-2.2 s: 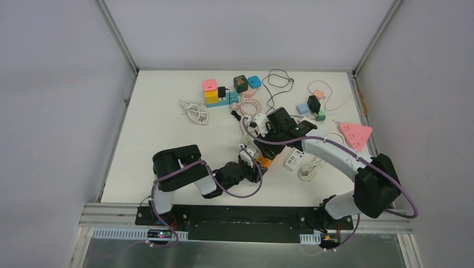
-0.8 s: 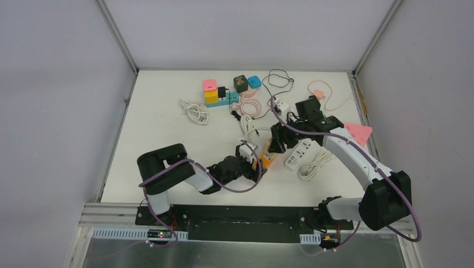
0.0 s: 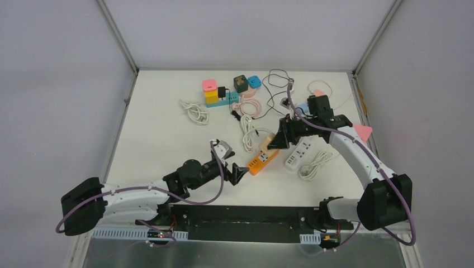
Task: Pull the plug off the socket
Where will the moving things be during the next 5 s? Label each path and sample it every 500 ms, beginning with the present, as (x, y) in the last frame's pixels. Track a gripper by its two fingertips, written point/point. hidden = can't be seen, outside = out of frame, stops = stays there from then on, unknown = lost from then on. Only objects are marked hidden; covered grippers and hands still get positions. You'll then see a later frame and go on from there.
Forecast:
beige cube plug adapter: (267, 143) (263, 133) (261, 134) (260, 135) (258, 136) (254, 138) (244, 140) hidden hidden hidden hidden
robot's left gripper: (237, 152)/(249, 167) (242, 150)/(253, 169) (254, 135)/(267, 154) (255, 130)/(268, 147) (258, 130)/(268, 141) (256, 135)/(264, 145) (229, 131)/(239, 137) (193, 128)/(204, 128) (168, 122)/(177, 117) (162, 107)/(171, 102) (155, 111)/(163, 105)
robot's right gripper: (268, 146)/(273, 142) (265, 133)/(268, 132) (263, 134)/(265, 134) (260, 136)/(262, 136) (258, 138)/(260, 138) (258, 141)/(262, 141) (266, 139)/(273, 136) (275, 136)/(284, 133) stops

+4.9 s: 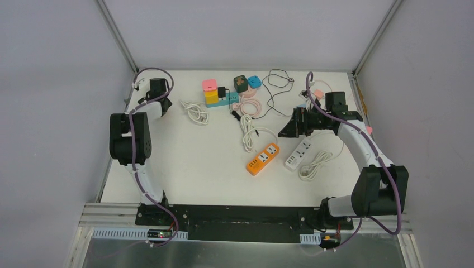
robot's left gripper: (155, 109)/(163, 103) (154, 113)/(161, 107) (152, 117)/(164, 106) (152, 120)/(165, 107) (172, 122)/(189, 112) (217, 134)/(232, 137) (242, 147)/(257, 156) (257, 143)/(271, 156) (264, 146)/(275, 159) (269, 152)/(274, 157) (261, 151)/(266, 157)

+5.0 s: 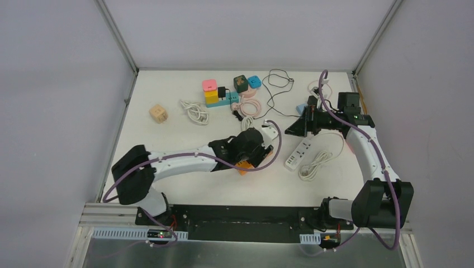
beige cube plug adapter: (159, 113) (159, 113) hidden hidden hidden hidden (160, 98) stops
orange power strip: (255, 158) (222, 136) (198, 126) (177, 120) (155, 124) (148, 126) (142, 131) (145, 141) (154, 160) stops
robot's left gripper: (261, 150)/(266, 156) (227, 125)/(235, 130) (200, 112)/(210, 116) (177, 104)/(187, 107) (152, 112)/(162, 111) (139, 116)/(148, 113) (138, 127)/(146, 124) (144, 138)/(152, 134) (140, 140)/(156, 133) (150, 123)/(167, 117) (174, 125)/(190, 123)

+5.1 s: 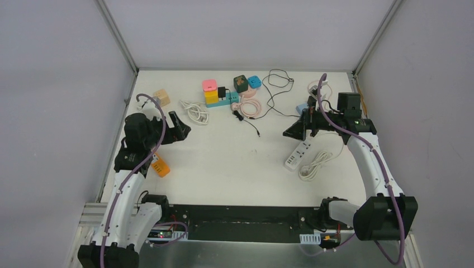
teal power strip: (222, 100) (222, 100) (222, 100) (222, 100) (222, 100) (222, 100) (222, 100) (222, 100) (224, 100) (228, 111) (241, 131)
yellow cube socket: (211, 96) (211, 96) (211, 96) (211, 96) (211, 96) (211, 96) (211, 94) (211, 95) (214, 94) (219, 106) (232, 127)
pink square plug: (210, 85) (210, 85) (210, 85) (210, 85) (210, 85) (210, 85) (210, 84) (210, 84) (212, 83) (218, 95) (231, 117)
black power adapter: (222, 92) (222, 92) (222, 92) (222, 92) (222, 92) (222, 92) (222, 91) (222, 92) (224, 91) (229, 102) (242, 123)
coiled pink cable: (250, 107) (250, 107) (250, 107) (250, 107) (250, 107) (250, 107) (250, 107) (250, 107) (251, 107) (258, 110) (262, 110)
robot's left gripper: (176, 127)/(191, 125) (191, 126)/(206, 126) (196, 120)/(212, 121) (205, 101)/(221, 103) (201, 76)/(213, 82) (198, 91)/(208, 97) (199, 82)/(208, 92) (206, 85)/(212, 96) (212, 86)/(215, 94) (217, 99)/(220, 107) (232, 122)/(235, 132)
robot's right gripper: (284, 133)/(292, 126) (286, 135)/(295, 127) (292, 136)/(301, 129) stops

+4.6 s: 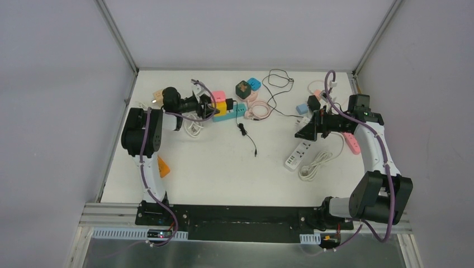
teal power strip: (228, 113) (243, 133) (258, 154) (263, 156) (263, 156) (263, 156) (263, 157) (264, 161) stops
yellow cube socket: (220, 108) (234, 130) (248, 151) (252, 154) stops
pink square plug: (218, 97) (233, 119) (248, 142) (251, 143) stops
black power adapter: (230, 104) (244, 126) (259, 148) (264, 150) (264, 150) (264, 150) (264, 150) (265, 154) stops
robot's left gripper: (218, 100)/(221, 108) (232, 125)/(236, 135) (245, 146)/(247, 157) (247, 149)/(252, 164) (240, 150)/(247, 168) (234, 150)/(243, 167) (237, 154)/(245, 170) (240, 151)/(247, 167) (242, 148)/(247, 164) (246, 139)/(249, 156) (253, 144)/(252, 158)
robot's right gripper: (296, 135)/(304, 129) (295, 134)/(304, 130) (288, 139)/(296, 133) (264, 137)/(270, 130) (253, 137)/(260, 134) (247, 140)/(252, 138) (249, 141)/(253, 138) (252, 143)/(254, 139) stops

